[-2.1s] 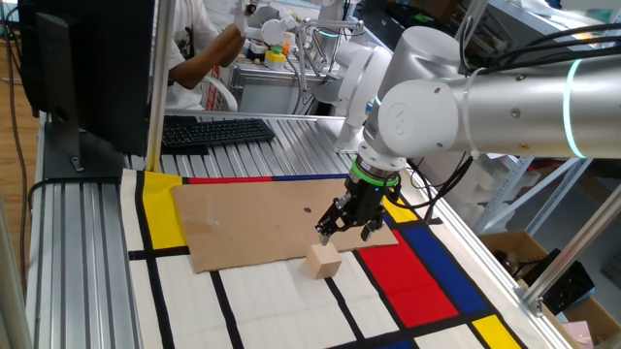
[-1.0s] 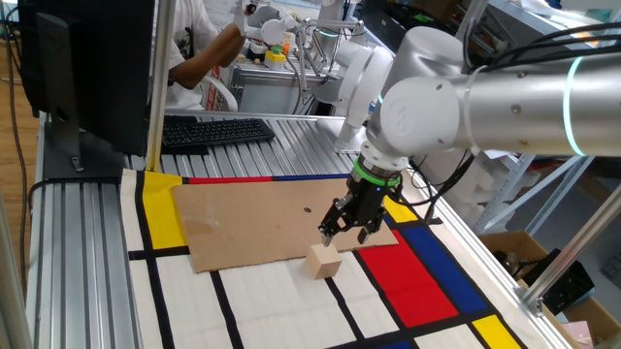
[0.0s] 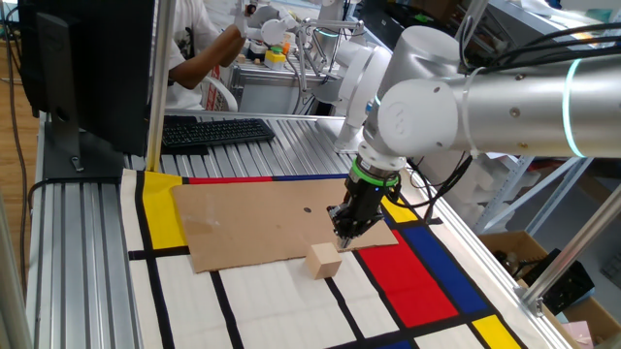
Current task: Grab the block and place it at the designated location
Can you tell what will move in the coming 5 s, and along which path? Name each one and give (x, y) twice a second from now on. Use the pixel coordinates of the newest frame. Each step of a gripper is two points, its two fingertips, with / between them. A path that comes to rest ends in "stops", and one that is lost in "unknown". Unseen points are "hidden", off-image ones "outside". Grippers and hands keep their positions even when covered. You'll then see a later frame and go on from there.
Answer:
gripper: (340, 248)/(342, 248) (341, 247)/(341, 247) (333, 240)/(333, 240) (328, 232)/(328, 232) (327, 230)/(327, 230) (326, 235)/(326, 235) (327, 240)/(327, 240) (325, 243)/(326, 243) (319, 245)/(334, 243) (315, 245)/(337, 242) (311, 246)/(339, 243)

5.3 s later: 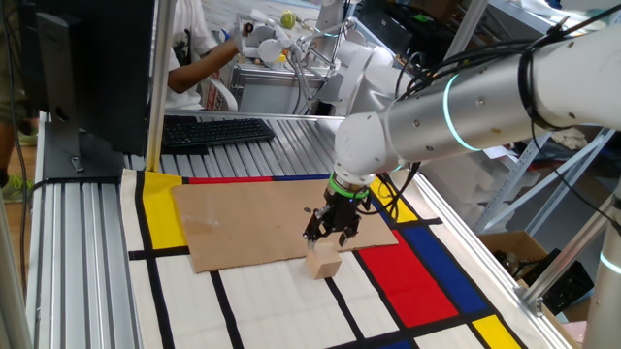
gripper: (310, 251)/(338, 247) (309, 256)/(337, 253) (306, 258)/(334, 255) (305, 260)/(333, 257) (306, 261)/(333, 257) (309, 261)/(330, 259) (309, 261)/(329, 258) (309, 261)/(329, 258) (309, 261)/(329, 258) (309, 261)/(330, 258) (314, 257)/(333, 254)

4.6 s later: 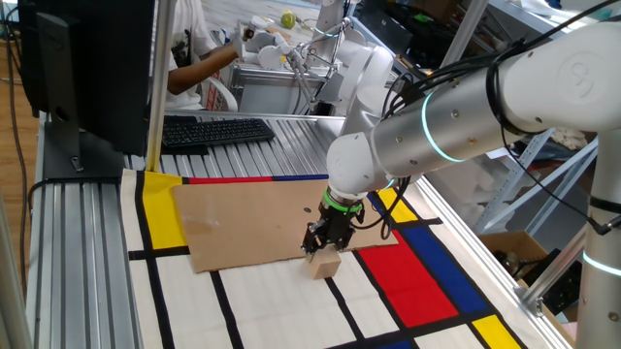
wooden block: (323, 262) (328, 258) (328, 255) (328, 252) (328, 249) (325, 235) (318, 220) (316, 213) (315, 207) stops
gripper: (309, 261)/(330, 258) (314, 257)/(333, 254) (313, 255)/(333, 253) (314, 250)/(333, 247) (315, 249)/(334, 246) (311, 236)/(330, 233) (304, 220)/(323, 218) (302, 208)/(320, 206) (301, 202)/(318, 201) stops

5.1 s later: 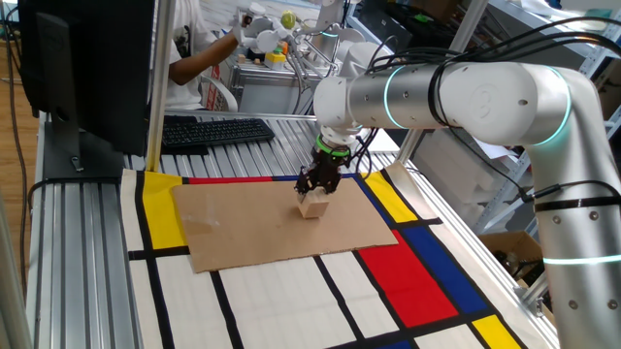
gripper: (300, 202)/(317, 201) (298, 202)/(316, 201) (298, 202)/(316, 201) (298, 202)/(316, 201) (298, 202)/(316, 201) (298, 202)/(316, 201) (298, 202)/(316, 201) (297, 201)/(317, 201) (294, 197)/(319, 197) (299, 192)/(326, 191) (306, 188)/(335, 187)

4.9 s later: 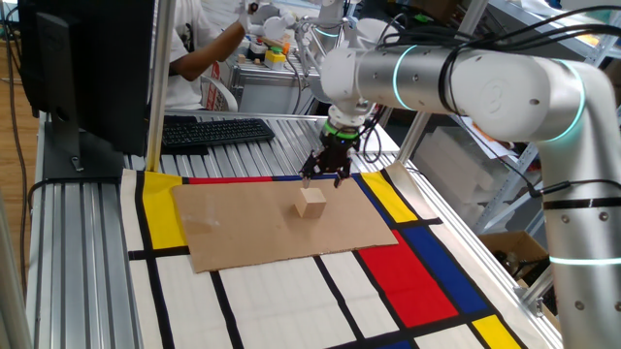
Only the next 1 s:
gripper: (306, 188)/(335, 187) (312, 190)/(334, 189) (324, 194)/(331, 194)

